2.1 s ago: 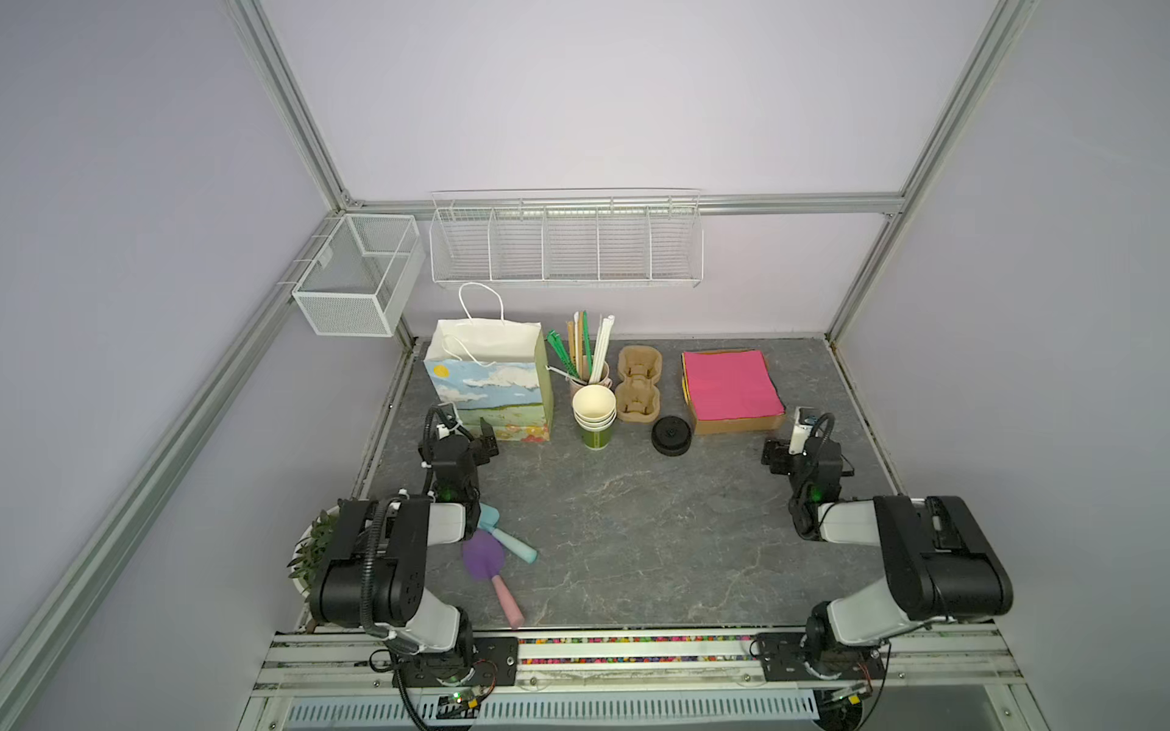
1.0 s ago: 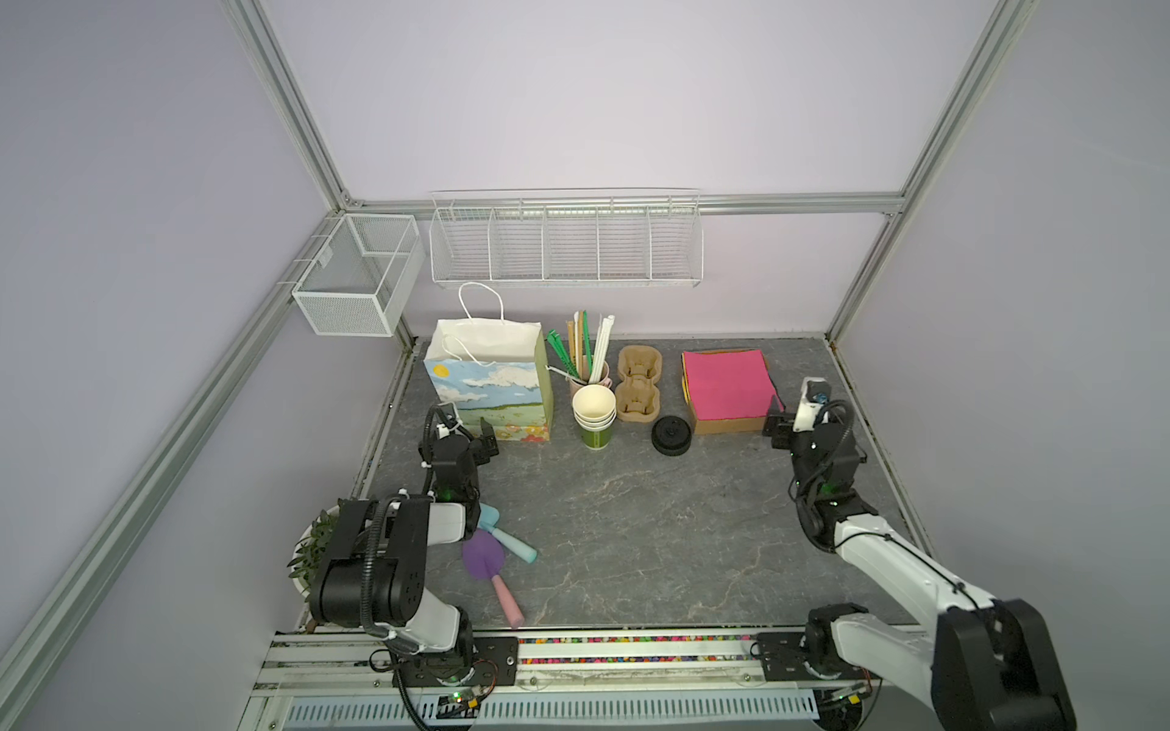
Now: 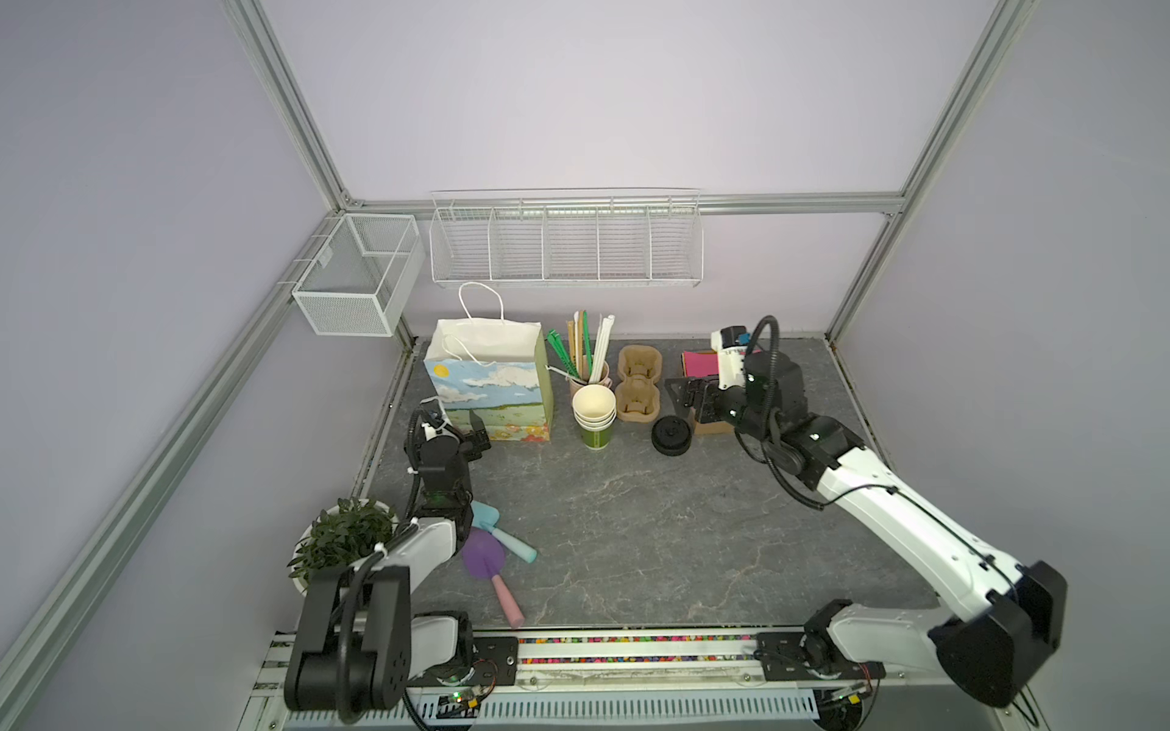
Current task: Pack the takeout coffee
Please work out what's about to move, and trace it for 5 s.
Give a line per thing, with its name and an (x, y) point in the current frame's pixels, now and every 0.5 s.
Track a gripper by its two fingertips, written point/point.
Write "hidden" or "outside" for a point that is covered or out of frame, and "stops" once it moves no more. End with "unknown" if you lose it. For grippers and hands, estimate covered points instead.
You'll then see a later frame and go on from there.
green paper cup: (594, 411) (594, 411) (594, 411) (591, 411) (589, 415) (592, 413) (592, 403) (618, 389) (662, 417) (689, 480) (697, 497)
robot's left gripper: (422, 427)/(471, 413) (393, 412)/(432, 379) (432, 436)/(468, 405) (452, 440)/(491, 410) (490, 444)/(530, 424) (508, 453)/(546, 435) (529, 458)/(566, 443) (527, 456)/(564, 440) stops
robot's right gripper: (665, 383)/(704, 380) (623, 406)/(649, 399) (603, 403)/(619, 399) (606, 400)/(612, 399) (608, 399)/(609, 399) (610, 399)/(612, 399) (613, 392)/(615, 392) (623, 360)/(625, 360) (708, 436)/(710, 436) (721, 486)/(723, 486) (707, 461)/(737, 460)

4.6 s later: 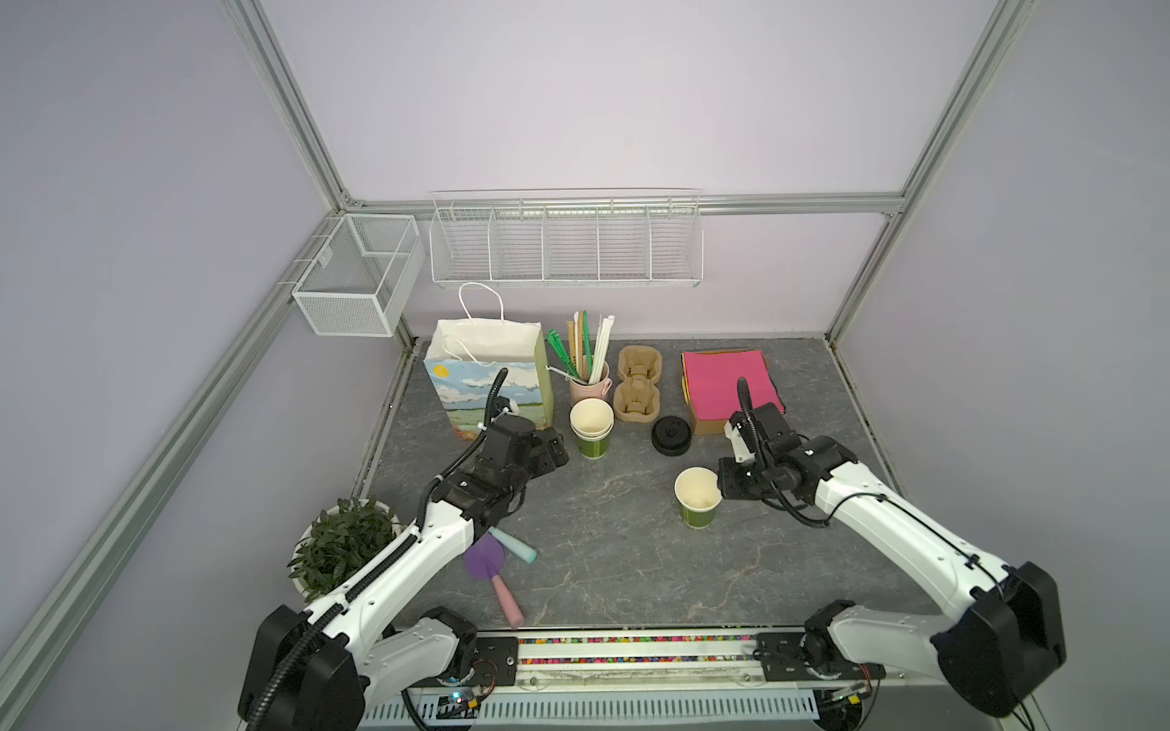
robot's left gripper: (522, 451)/(562, 436) (518, 445)/(559, 428) (478, 433)/(531, 421) (452, 443)/(508, 430) stops
robot's right gripper: (717, 485)/(725, 485) (698, 436)/(732, 435) (668, 427)/(703, 419) (658, 426)/(693, 415) (657, 432)/(693, 418) (656, 434)/(690, 421) stops

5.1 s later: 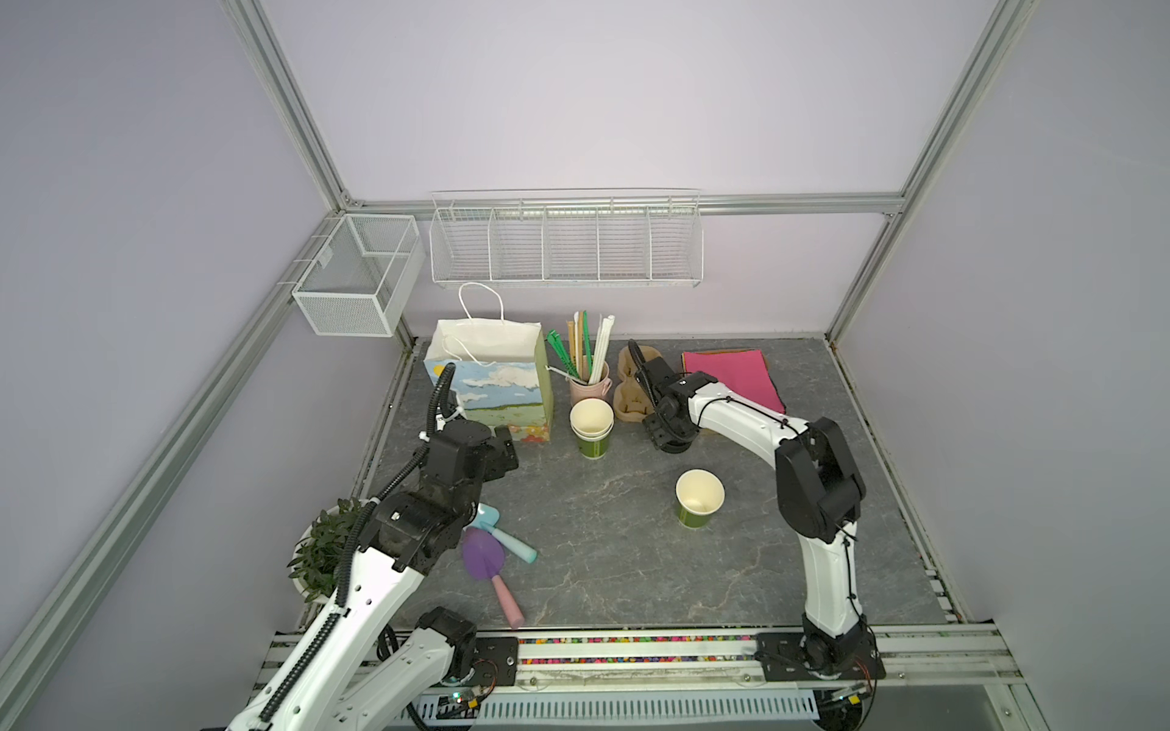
black cup lid: (671, 433) (672, 432) (672, 431) (671, 431) (673, 429) (675, 427) (678, 424) (688, 452) (701, 487) (741, 496) (766, 501)
robot's right gripper: (658, 436)/(684, 423) (660, 429)/(694, 418) (658, 436)/(691, 428) (658, 434)/(690, 427) (659, 433)/(689, 427) (662, 428)/(691, 422) (667, 424)/(697, 417) (691, 468)/(723, 457) (687, 495)/(718, 482) (708, 477)/(743, 466) (755, 489)/(795, 494)

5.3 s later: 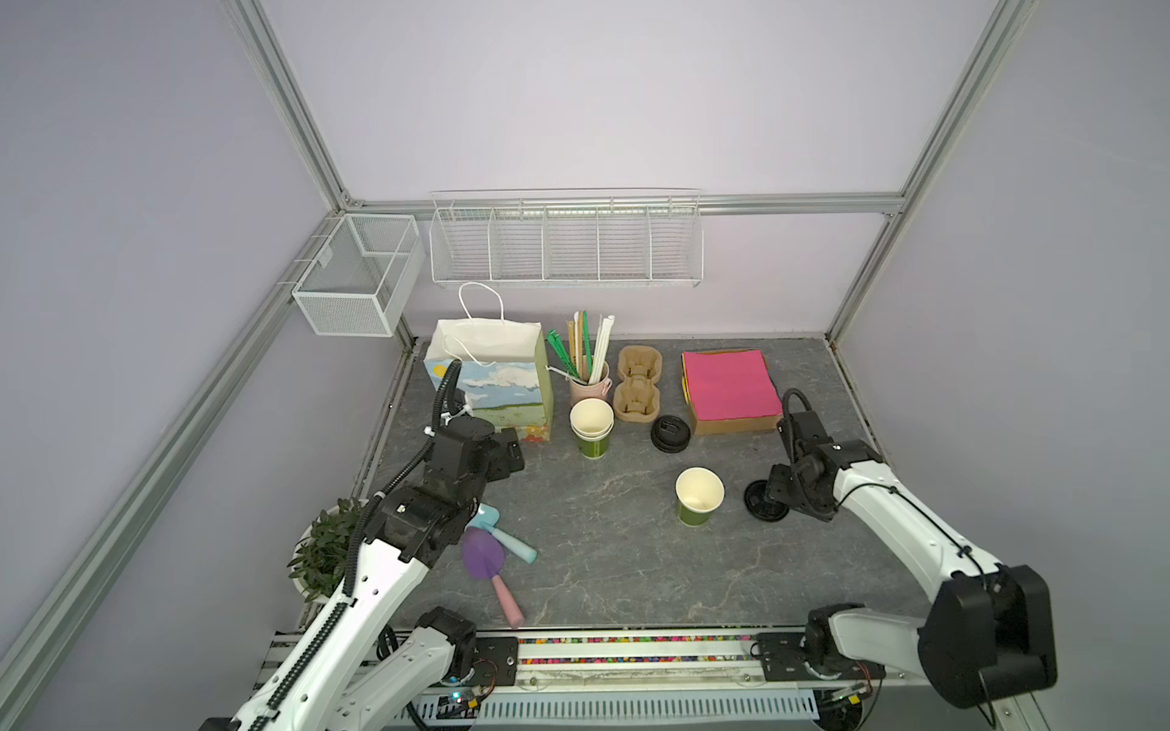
black cup lid: (766, 501) (766, 501) (766, 501) (762, 499) (757, 489) (760, 470) (755, 441) (713, 446) (696, 455) stops
robot's left gripper: (455, 445)/(510, 433) (461, 445)/(516, 434) (464, 446)/(518, 435) (466, 446)/(520, 436) (467, 446)/(521, 436) (483, 442)/(535, 433) (600, 440)/(627, 429) (673, 451)/(688, 441) (677, 454)/(693, 447) (671, 458)/(677, 454) (682, 453)/(673, 440)
robot's right gripper: (775, 496)/(809, 508) (770, 494)/(792, 505) (777, 497)/(793, 506) (775, 498)/(785, 504) (773, 499)/(779, 502) (776, 479)/(779, 481) (771, 444)/(773, 446) (718, 452)/(720, 452) (706, 454)/(707, 454) (703, 444)/(704, 444) (696, 441)/(696, 440)

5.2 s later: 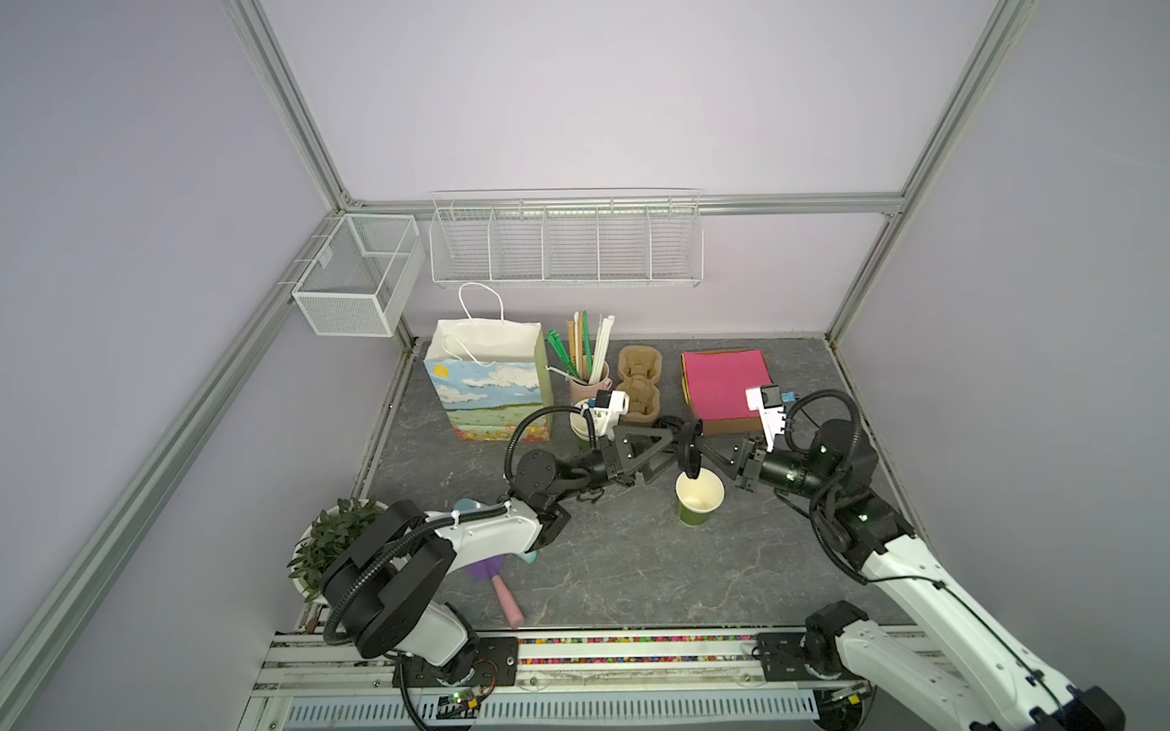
black cup lid: (691, 450) (689, 453) (689, 456) (691, 458) (691, 459) (691, 460) (682, 453) (672, 443) (668, 455) (683, 473) (699, 481)
robot's left gripper: (683, 453)/(672, 440) (686, 460)/(677, 449) (689, 468)/(681, 459) (689, 469)/(682, 461) (692, 469)/(684, 460) (692, 470)/(686, 463) (685, 462)/(678, 455) (667, 455)/(680, 453) (638, 452)/(669, 459) (669, 470)/(700, 491) (680, 470)/(709, 493)
robot's right gripper: (694, 442)/(694, 442) (691, 446)/(691, 446) (689, 449)/(690, 448) (689, 450)/(689, 450) (689, 450)/(689, 450) (689, 453)/(691, 450) (709, 443)/(720, 437) (744, 436)/(762, 434) (754, 437)/(774, 437) (760, 441)/(782, 442) (767, 445)/(789, 446)

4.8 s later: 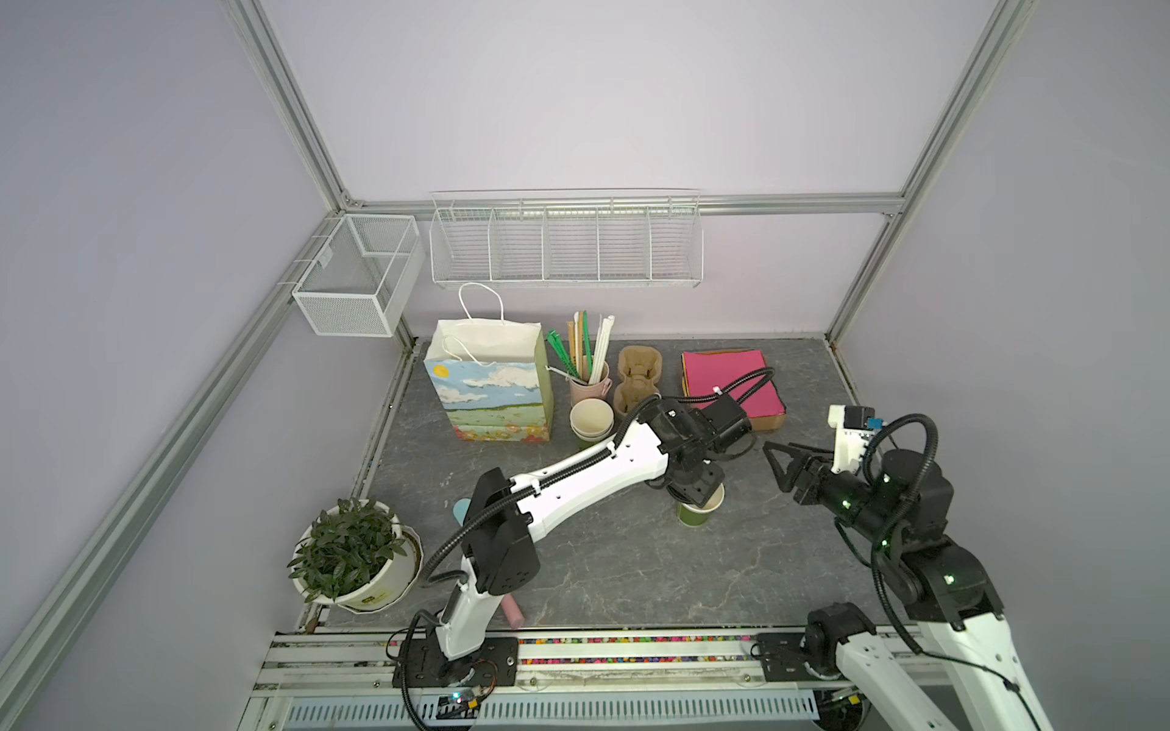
robot's right gripper: (764, 444)/(786, 446) (770, 447)/(793, 448) (769, 448)/(792, 449) (770, 449)/(792, 450) (769, 450)/(792, 451) (768, 451)/(791, 452) (766, 454)/(789, 455) (757, 463)/(780, 471) (736, 478)/(758, 490) (717, 471)/(736, 484) (714, 473)/(731, 486)

